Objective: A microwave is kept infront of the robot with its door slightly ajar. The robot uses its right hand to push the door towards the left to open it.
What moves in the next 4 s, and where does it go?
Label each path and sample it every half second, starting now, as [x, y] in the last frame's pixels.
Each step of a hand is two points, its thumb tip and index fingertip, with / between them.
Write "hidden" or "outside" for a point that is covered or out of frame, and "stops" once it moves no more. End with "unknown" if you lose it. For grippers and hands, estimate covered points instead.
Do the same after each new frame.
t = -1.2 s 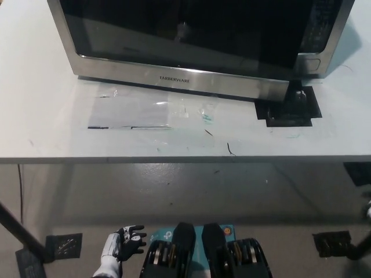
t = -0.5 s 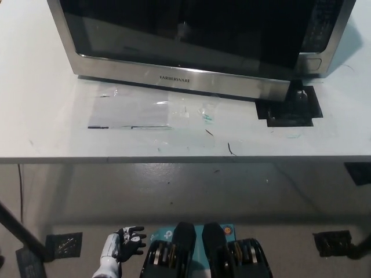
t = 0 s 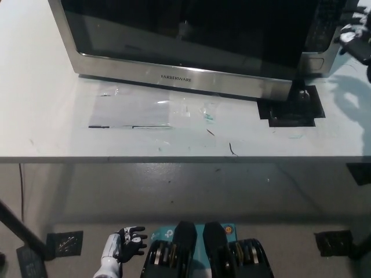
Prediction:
microwave door with steel frame: [183, 41] [183, 41] [173, 45] [166, 60] [155, 81] [122, 101] [78, 119] [38, 130] [24, 125]
right robot hand: [334, 41]/[343, 10] [310, 50]/[319, 34] [294, 56]/[299, 45] [276, 90]/[279, 78] [245, 137]/[246, 118] [212, 186]/[207, 167] [181, 235]/[169, 223] [195, 231]/[179, 210] [315, 216]/[311, 193]

